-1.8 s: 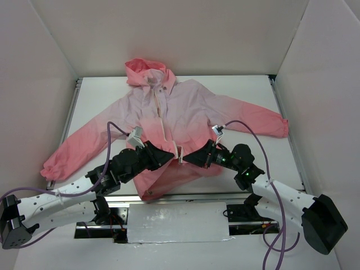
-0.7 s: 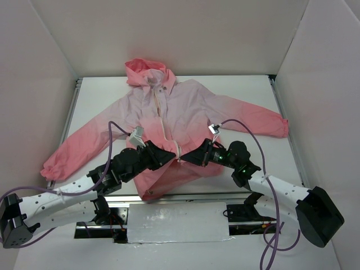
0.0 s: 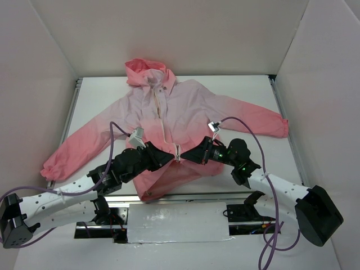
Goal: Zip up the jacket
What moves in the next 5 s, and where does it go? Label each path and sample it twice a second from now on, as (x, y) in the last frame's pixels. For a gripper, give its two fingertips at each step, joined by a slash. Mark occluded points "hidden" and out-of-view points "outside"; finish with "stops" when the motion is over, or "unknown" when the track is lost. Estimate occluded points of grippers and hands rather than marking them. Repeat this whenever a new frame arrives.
robot's left gripper: (172, 155)/(173, 155) (175, 155)/(176, 155) (175, 156)/(176, 156) (185, 158)/(185, 158) (184, 161)/(185, 161) (184, 162)/(185, 162) (190, 167)/(191, 167) (191, 168)/(191, 168) (190, 170)/(190, 170) (191, 172)/(191, 172) (190, 174)/(190, 174)
robot's right gripper: (181, 155)/(181, 154) (182, 148)/(182, 147) (181, 150)/(182, 150) (185, 147)/(185, 147) (187, 145)/(187, 145) (191, 152)/(191, 152) (193, 158)/(193, 159) (194, 157)/(194, 157) (194, 156)/(194, 156) (194, 159)/(195, 160) (194, 156)/(197, 157)

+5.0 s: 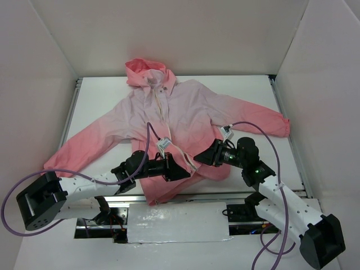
robot's right gripper: (194, 157)/(196, 157) (198, 145)/(206, 147) (207, 159)/(213, 166) (197, 176)/(203, 184) (195, 171)/(200, 179) (195, 169)/(200, 177) (196, 169)/(200, 177) (198, 170)/(202, 177) (199, 171)/(202, 177) (199, 173)/(202, 177) (200, 174)/(202, 177)

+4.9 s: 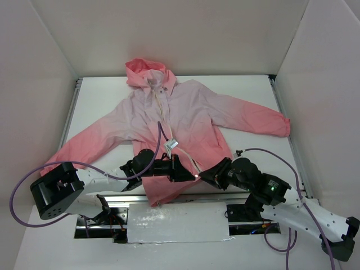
robot's right gripper: (200, 174)/(202, 177) (201, 175)/(202, 178) (201, 174)/(202, 176) (201, 172)/(203, 175) (202, 174)/(203, 176) (201, 174)/(201, 174) (200, 172)/(200, 172) (192, 165)/(192, 165) (196, 167)/(196, 167) (195, 170)/(195, 170) (189, 162)/(189, 162)

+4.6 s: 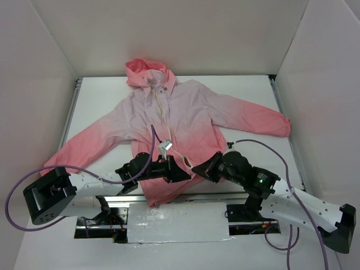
robot's left gripper: (190, 176)/(191, 176) (192, 173)/(192, 174) (186, 180)/(186, 180) (179, 186)/(179, 186) (171, 185)/(171, 185) (168, 179)/(168, 179) (173, 200)/(173, 200) (163, 174)/(178, 178) (154, 167)/(170, 166) (165, 170)/(173, 170) (173, 163)/(173, 163)
robot's right gripper: (193, 169)/(193, 169) (188, 161)/(188, 161) (185, 160)/(185, 160) (175, 147)/(175, 147) (172, 140)/(172, 140) (172, 133)/(172, 133) (191, 74)/(191, 74) (188, 113)/(191, 117) (201, 105)/(206, 112) (200, 113)/(205, 119) (190, 122)/(195, 126)

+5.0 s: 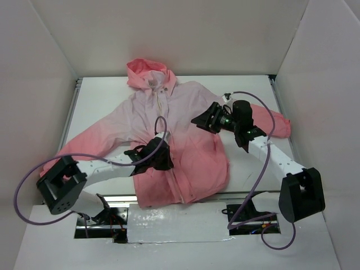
pink ombre hooded jacket: (169, 134) (171, 135) (173, 137) (173, 137) (173, 137) (173, 137) (173, 137) (173, 137) (173, 137) (173, 137) (173, 141)
robot's left gripper: (172, 164)/(172, 164) (179, 155)/(179, 155) (183, 155)/(183, 155) (182, 155)/(182, 155) (182, 155)/(182, 155) (182, 155)/(182, 155) (182, 155)/(182, 155) (182, 155)/(182, 155) (181, 154)/(181, 154) (178, 156)/(178, 156) (177, 167)/(177, 167)
robot's right gripper: (191, 121)/(197, 125) (180, 139)/(184, 140) (180, 143)/(184, 144) (181, 148)/(184, 149) (180, 148)/(182, 149) (179, 145)/(180, 146) (179, 145)/(180, 145) (180, 145)/(180, 145) (180, 142)/(180, 142) (175, 132)/(175, 132) (169, 116)/(169, 116)

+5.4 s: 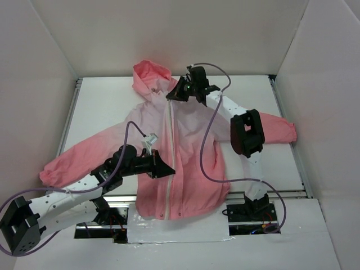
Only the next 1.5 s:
pink ombre hooded jacket: (173, 145) (177, 145) (184, 130) (185, 126)
robot's left gripper: (175, 172)/(175, 172) (170, 173)/(170, 173) (158, 158)/(174, 160) (113, 126)/(133, 119)
robot's right gripper: (168, 96)/(168, 96) (187, 70)/(187, 70) (202, 42)/(203, 43) (212, 40)/(225, 51)

